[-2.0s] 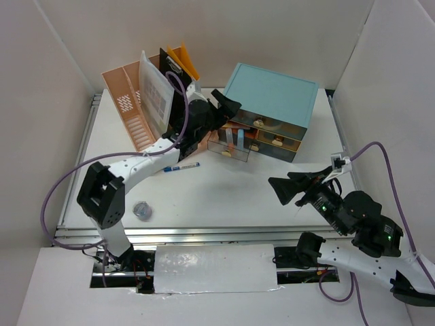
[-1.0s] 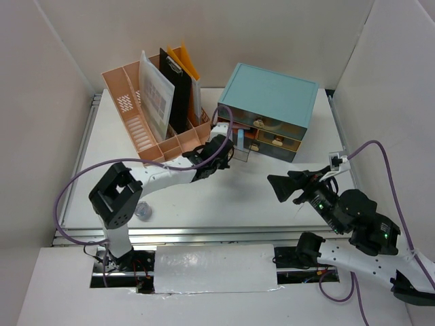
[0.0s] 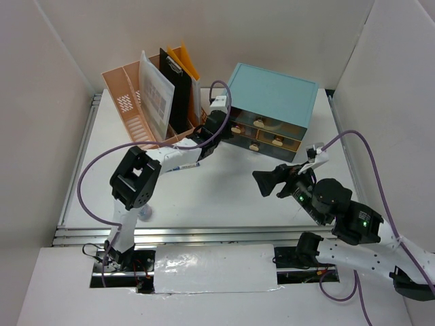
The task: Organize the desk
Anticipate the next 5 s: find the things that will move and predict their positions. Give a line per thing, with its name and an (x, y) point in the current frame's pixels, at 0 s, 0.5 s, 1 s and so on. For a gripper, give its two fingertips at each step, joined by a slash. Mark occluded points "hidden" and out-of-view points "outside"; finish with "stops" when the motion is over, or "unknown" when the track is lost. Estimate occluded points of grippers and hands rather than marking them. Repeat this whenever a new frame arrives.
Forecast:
robot's left gripper: (229, 125)/(229, 125) (196, 138)/(215, 134) (163, 160)/(187, 160) (143, 176)/(166, 183) stops
robot's right gripper: (252, 170)/(274, 166) (247, 163)/(267, 168) (266, 152)/(275, 164) (276, 143)/(279, 155) (272, 153)/(274, 166) (278, 132)/(280, 144) (278, 133)/(278, 144) (278, 133)/(278, 144) (282, 136)/(282, 149) (280, 138)/(280, 144) (279, 139)/(279, 144)

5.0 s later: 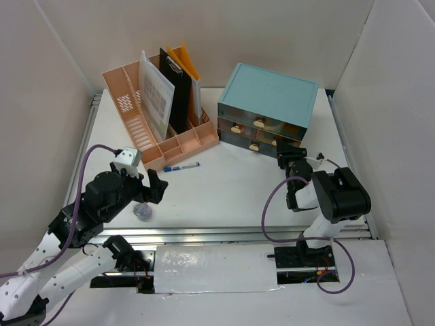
blue-capped white marker: (181, 166) (181, 166) (181, 166) (181, 166) (181, 166) (181, 166) (181, 166) (181, 167) (181, 169) (189, 176) (231, 158)
small yellow-framed clear drawer: (279, 140) (276, 148) (271, 150) (274, 154) (273, 158) stops
robot's left gripper: (144, 175)/(168, 181) (143, 175)/(167, 181) (142, 174)/(167, 179) (141, 175)/(166, 178) (143, 173)/(168, 172) (157, 169)/(181, 167) (170, 176)/(190, 163) (178, 174)/(191, 157) (178, 178)/(189, 162) (189, 179)/(191, 177) (237, 162)/(240, 160)
robot's right gripper: (279, 140)/(279, 144) (274, 152)/(274, 157) (269, 154)/(269, 160) (272, 154)/(272, 166) (264, 160)/(268, 177) (257, 162)/(264, 178) (225, 166)/(242, 169) (251, 164)/(268, 164) (268, 168)/(283, 167) (271, 167)/(286, 166) (279, 161)/(296, 161)

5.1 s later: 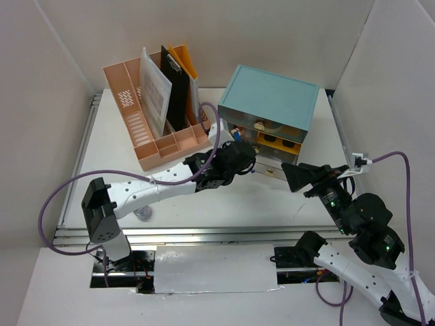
blue-capped white marker: (244, 152) (271, 143) (273, 154) (271, 154) (269, 154) (271, 153) hidden hidden hidden hidden hidden
small yellow-framed clear drawer: (273, 158) (273, 158) (273, 158) (273, 158) (273, 158) (275, 153) (279, 144) stops
robot's left gripper: (244, 155)/(247, 153) (273, 146)/(276, 144) (269, 150)/(288, 139) (242, 131)/(266, 120) (161, 151)/(188, 149) (144, 171)/(171, 173) (149, 175)/(175, 179) (159, 177)/(183, 179) (174, 183)/(195, 182) (186, 183)/(205, 178) (181, 174)/(202, 171)
robot's right gripper: (282, 160)/(299, 161) (294, 162)/(311, 164) (298, 165)/(315, 167) (277, 161)/(290, 165) (261, 174)/(261, 174) (268, 166)/(268, 166) (274, 153)/(274, 153) (274, 146)/(274, 146) (274, 144)/(274, 144) (264, 148)/(275, 158) (258, 162)/(263, 172)

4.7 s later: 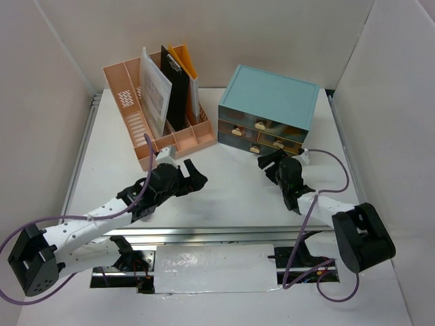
wide smoky clear drawer: (256, 147) (256, 147) (256, 147) (256, 147) (256, 147) (256, 148) (254, 152) (252, 158) stops
robot's left gripper: (187, 183)/(206, 177) (172, 169)/(193, 170) (162, 177)/(184, 182) (165, 180)/(185, 187) (165, 181)/(186, 189) (165, 181)/(186, 189) (164, 180)/(185, 188) (153, 180)/(176, 182) (132, 187)/(157, 180) (128, 206)/(149, 192) (130, 213)/(150, 197)
robot's right gripper: (260, 157)/(269, 167) (256, 158)/(260, 169) (255, 148)/(256, 161) (256, 146)/(255, 159) (258, 147)/(257, 152) (257, 149)/(256, 154) (254, 156)/(253, 160) (250, 166)/(249, 171) (240, 167)/(242, 182) (194, 167)/(211, 177) (210, 171)/(227, 176)

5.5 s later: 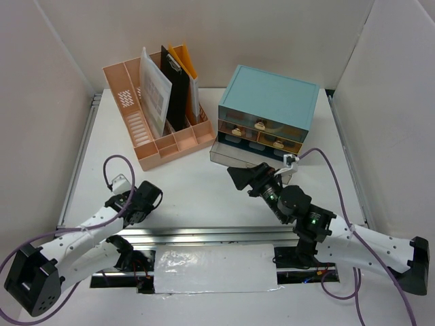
clear jar of paper clips: hidden (205, 156) (223, 150) (240, 149) (239, 153) hidden hidden hidden hidden hidden hidden
wide smoky clear drawer: (252, 159) (252, 159) (252, 159) (252, 159) (252, 159) (252, 158) (253, 155) (256, 149) (258, 144) stops
robot's left gripper: (138, 211)/(146, 205) (159, 181)/(166, 177) (227, 135)/(234, 135) (233, 143)/(248, 143) (227, 147)/(247, 147) (238, 179)/(238, 179) (245, 170)/(245, 170) (250, 156)/(250, 156) (252, 153)/(252, 153) (251, 152)/(251, 152) (254, 146)/(254, 146)
robot's right gripper: (229, 167)/(243, 171) (247, 164)/(262, 169) (267, 163)/(283, 168) (275, 165)/(291, 171) (273, 165)/(290, 170) (278, 165)/(293, 170) (283, 164)/(297, 170) stops

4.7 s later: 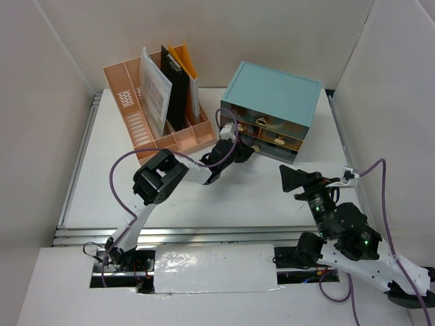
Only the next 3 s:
robot's left gripper: (253, 149)/(253, 149) (254, 146)/(254, 146) (245, 153)/(248, 153) (212, 158)/(232, 156) (117, 164)/(145, 155) (69, 187)/(97, 176) (72, 186)/(101, 177)
robot's right gripper: (280, 164)/(297, 168) (281, 164)/(298, 168) (280, 163)/(298, 167) (281, 158)/(301, 162) (308, 151)/(333, 154) (344, 165)/(365, 168) (333, 168)/(357, 168)

